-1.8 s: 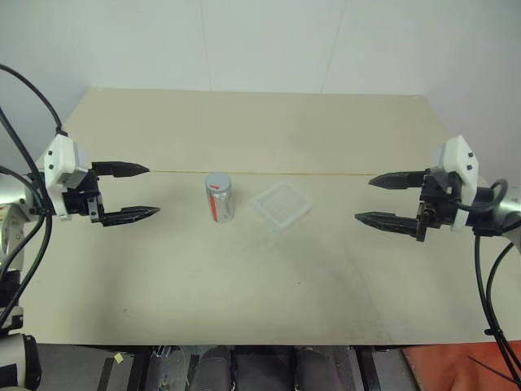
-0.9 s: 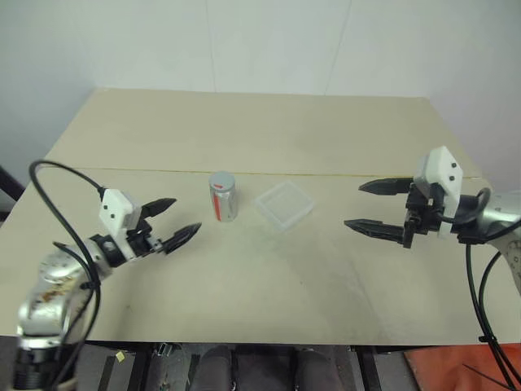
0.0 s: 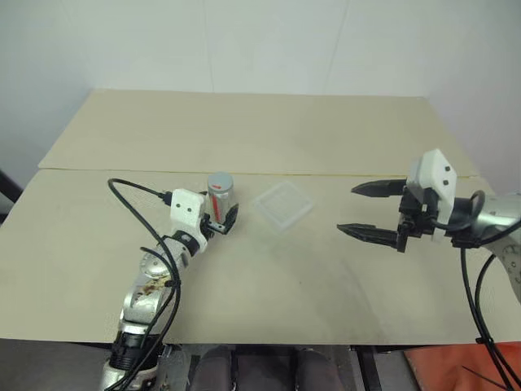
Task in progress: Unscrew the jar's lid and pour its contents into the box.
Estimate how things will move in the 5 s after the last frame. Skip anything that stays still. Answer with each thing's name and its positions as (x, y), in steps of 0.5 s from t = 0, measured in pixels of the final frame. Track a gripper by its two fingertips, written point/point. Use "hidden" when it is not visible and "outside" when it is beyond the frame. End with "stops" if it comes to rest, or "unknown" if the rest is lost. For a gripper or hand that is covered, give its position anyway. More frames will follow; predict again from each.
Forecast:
silver jar with red stripe: (221, 200) (221, 200) (221, 200) (212, 175) (229, 179) (230, 183) (229, 202) (218, 200) (212, 189) (214, 187) (215, 186)
grey lid with red arrow: (220, 181) (220, 181) (220, 181) (207, 152) (223, 154) (225, 157) (226, 177) (215, 176) (208, 165) (210, 163) (211, 161)
left gripper: (207, 191)/(239, 204) (209, 186)/(237, 195) (212, 182)/(237, 188) (223, 159)/(237, 172) (244, 165)/(248, 186) (247, 168)/(252, 189) (248, 191)/(250, 215) (241, 190)/(239, 213) (236, 178)/(235, 198) (237, 175)/(237, 194) (236, 173)/(239, 193)
right gripper: (351, 191)/(336, 226) (348, 193)/(334, 230) (346, 195)/(333, 232) (314, 152)/(299, 195) (238, 135)/(214, 167) (228, 142)/(211, 166) (215, 162)/(219, 191) (233, 156)/(234, 190) (246, 144)/(234, 178) (242, 143)/(225, 176) (256, 138)/(234, 169)

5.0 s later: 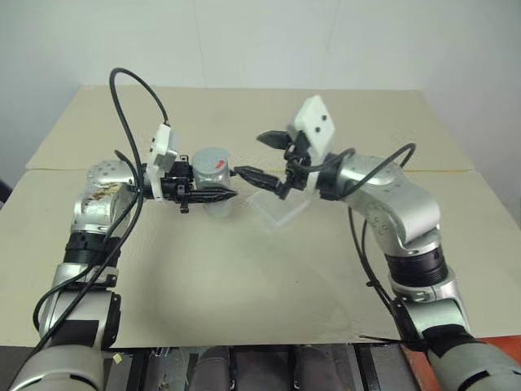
silver jar with red stripe: (215, 186) (224, 190) (221, 189) (216, 188) (223, 192) (224, 192) (222, 190) (218, 189) stops
grey lid with red arrow: (211, 161) (221, 166) (217, 165) (212, 165) (220, 169) (221, 167) (219, 166) (215, 165) stops
left gripper: (236, 173)/(239, 193) (243, 177)/(247, 196) (241, 176)/(243, 196) (236, 176)/(239, 196) (244, 179)/(246, 200) (245, 179)/(247, 199) (243, 178)/(245, 198) stops
right gripper: (256, 138)/(234, 169) (240, 137)/(220, 175) (237, 142)/(217, 178) (247, 143)/(225, 175) (234, 146)/(214, 184) (222, 143)/(198, 177) (231, 147)/(208, 181) (250, 144)/(226, 175) (239, 143)/(216, 176) (222, 144)/(201, 176) (212, 147)/(195, 175)

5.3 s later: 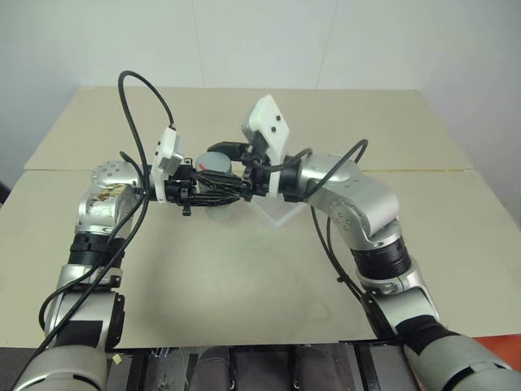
silver jar with red stripe: (217, 189) (220, 197) (225, 205) (227, 207) (228, 210) (224, 209) (215, 208) (208, 206) (209, 203) stops
grey lid with red arrow: (213, 165) (217, 171) (222, 180) (226, 182) (227, 186) (222, 185) (211, 184) (204, 182) (206, 179) stops
left gripper: (239, 177)/(240, 197) (242, 185)/(243, 207) (246, 194)/(247, 217) (249, 196)/(250, 220) (250, 199)/(251, 221) (247, 198)/(248, 220) (238, 197)/(239, 218) (233, 194)/(233, 215) (233, 191)/(234, 212) stops
right gripper: (207, 149)/(191, 174) (207, 156)/(195, 184) (209, 163)/(202, 194) (211, 165)/(208, 198) (214, 169)/(208, 201) (213, 167)/(206, 201) (223, 159)/(213, 201) (239, 160)/(229, 199) (225, 154)/(210, 192) (211, 149)/(192, 186) (202, 151)/(183, 185)

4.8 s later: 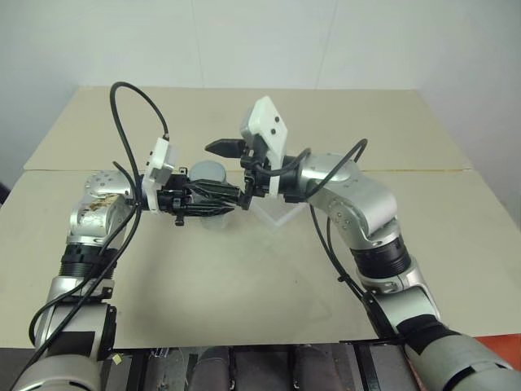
silver jar with red stripe: (211, 200) (210, 201) (209, 203) (215, 194) (223, 178) (256, 132) (287, 132) (297, 151) (256, 141) (228, 167) (225, 184)
grey lid with red arrow: (208, 174) (206, 177) (209, 156) (302, 167) (338, 206) (345, 217) (347, 218) (348, 218) (346, 218) (342, 218) (341, 218)
left gripper: (233, 188)/(234, 209) (232, 190)/(234, 210) (231, 193)/(232, 213) (237, 183)/(238, 202) (242, 167)/(246, 186) (274, 134)/(281, 129) (304, 141)/(310, 130) (314, 160)/(319, 155) (261, 126)/(271, 138) (222, 152)/(245, 162) (212, 174)/(245, 183)
right gripper: (204, 148)/(184, 185) (197, 155)/(182, 186) (199, 134)/(183, 162) (301, 148)/(280, 164) (336, 185)/(317, 195) (340, 182)/(322, 199) (344, 176)/(326, 195) (347, 173)/(329, 191) (337, 168)/(319, 187) (329, 166)/(311, 185) (327, 165)/(309, 184)

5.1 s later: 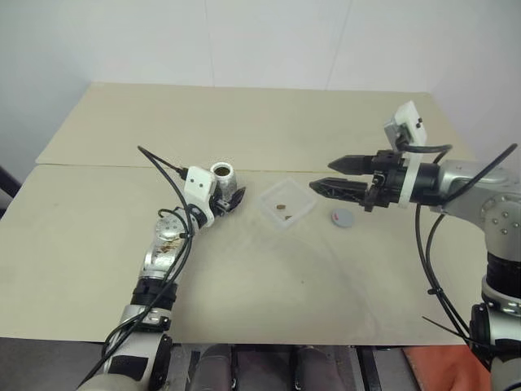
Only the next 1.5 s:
left gripper: (212, 177)/(246, 187) (200, 194)/(227, 213) (160, 151)/(177, 191) (160, 166)/(166, 209)
right gripper: (327, 165)/(309, 184) (326, 168)/(307, 187) (331, 174)/(313, 195) (342, 179)/(326, 204)

